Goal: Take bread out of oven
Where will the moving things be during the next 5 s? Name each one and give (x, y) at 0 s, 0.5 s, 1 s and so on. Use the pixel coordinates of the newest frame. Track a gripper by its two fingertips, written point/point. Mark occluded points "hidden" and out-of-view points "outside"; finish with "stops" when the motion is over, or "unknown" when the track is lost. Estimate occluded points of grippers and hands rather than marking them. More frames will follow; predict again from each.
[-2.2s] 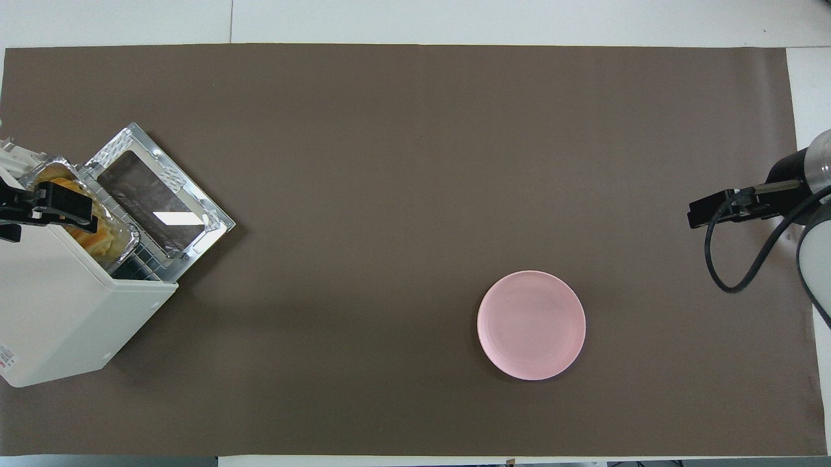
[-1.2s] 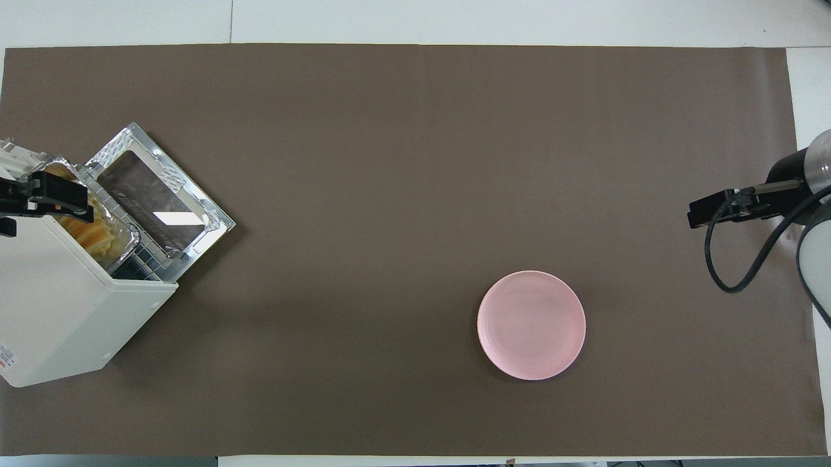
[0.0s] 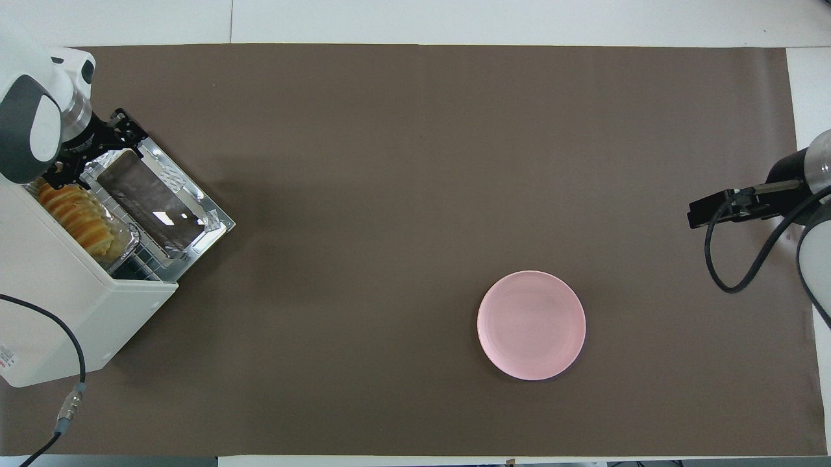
aluminium foil tray: (79, 217) (79, 217) (79, 217) (91, 213) (112, 183) (237, 182) (328, 206) (351, 219) stops
golden ridged bread: (77, 217) (77, 217) (77, 217) (88, 212) (111, 171) hidden (355, 200) hidden (361, 214) stops
robot's left gripper: (134, 152)/(85, 182) (142, 180)/(94, 209) (155, 191)/(111, 219) (134, 206)/(127, 210) (156, 160)/(155, 160) (318, 179)/(318, 180) (381, 227)/(380, 227) (402, 219)/(370, 218) (277, 162)/(218, 173) (79, 213)/(8, 228) (86, 237)/(16, 252)
robot's right gripper: (761, 211)/(695, 220) (761, 211)/(695, 220) (761, 211)/(695, 220) (761, 212)/(695, 220) (761, 212)/(695, 220) (762, 212)/(696, 220) (762, 212)/(696, 220) (764, 212)/(697, 220) (674, 221)/(607, 221) (521, 232)/(464, 226) (432, 233)/(385, 223)

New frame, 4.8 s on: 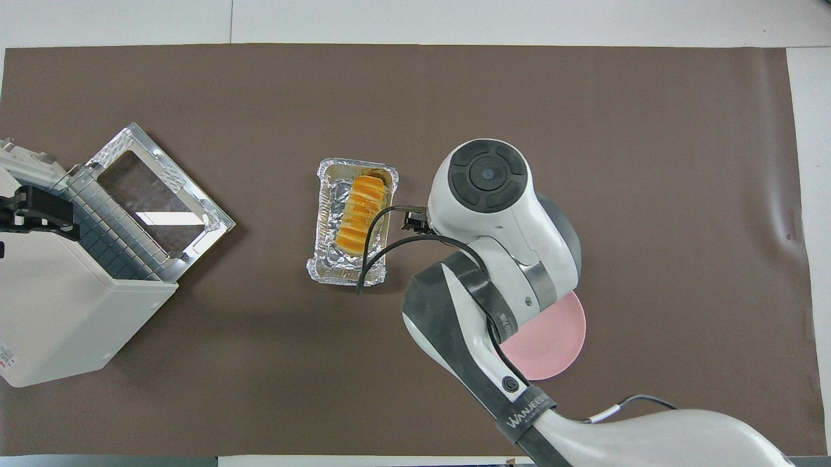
aluminium foil tray: (353, 222) (353, 222) (356, 223) (368, 217) (415, 185) (512, 160) (543, 174) stops
golden ridged bread: (361, 214) (361, 214) (363, 215) (376, 209) (423, 177) (518, 154) (547, 168) stops
robot's left gripper: (73, 233)/(3, 250) (90, 236)/(20, 251) (95, 232)/(26, 245) stops
robot's right gripper: (463, 235)/(412, 226) (421, 240)/(378, 230) (412, 234)/(388, 229) (398, 227)/(397, 227) (450, 189)/(449, 189) (545, 165)/(544, 165) (576, 179)/(575, 179) (594, 187)/(561, 185) (584, 180)/(536, 180) (570, 185)/(525, 185) (556, 186)/(539, 186)

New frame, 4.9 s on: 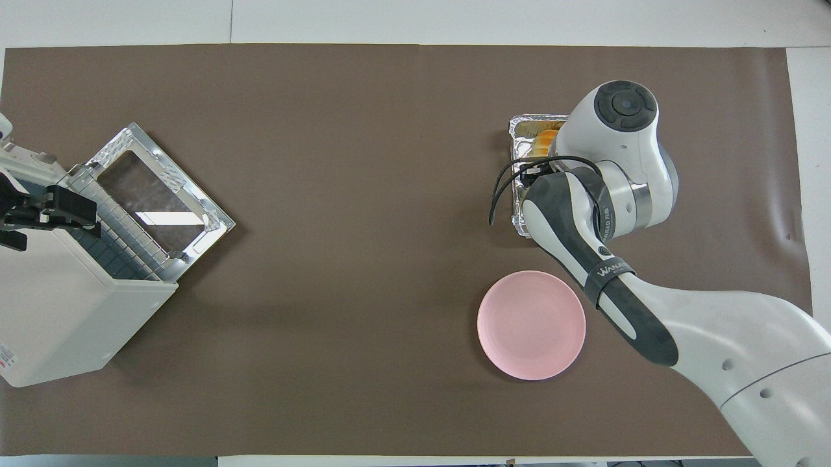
golden ridged bread: (548, 170) (551, 167) (559, 185) (553, 222) (538, 315) (527, 310) stops
robot's right gripper: (558, 186)/(536, 186) (558, 181)/(551, 181) (568, 201)/(560, 201) (553, 290)/(545, 290) (542, 340)/(534, 341) (527, 326)/(521, 326) (541, 325)/(508, 326) (589, 294)/(533, 300) (740, 251)/(675, 267) (808, 242)/(735, 255) (810, 232)/(738, 242)

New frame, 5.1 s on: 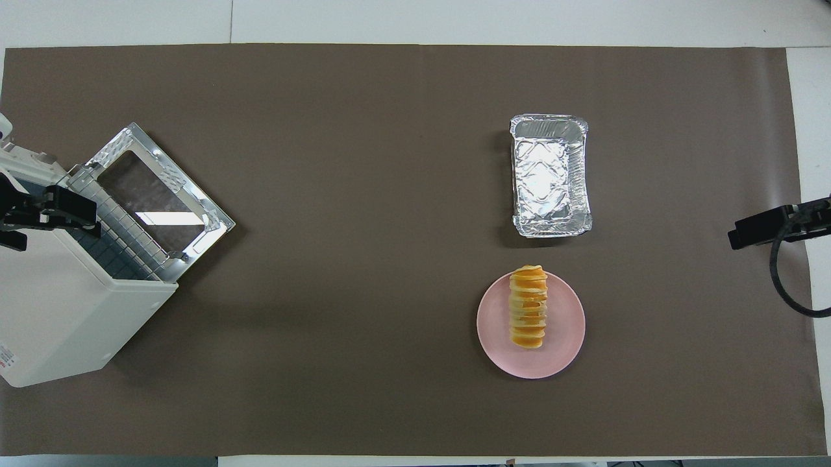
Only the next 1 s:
robot's right gripper: (808, 230)/(737, 240) (797, 218)/(727, 227) (792, 212)/(721, 218)

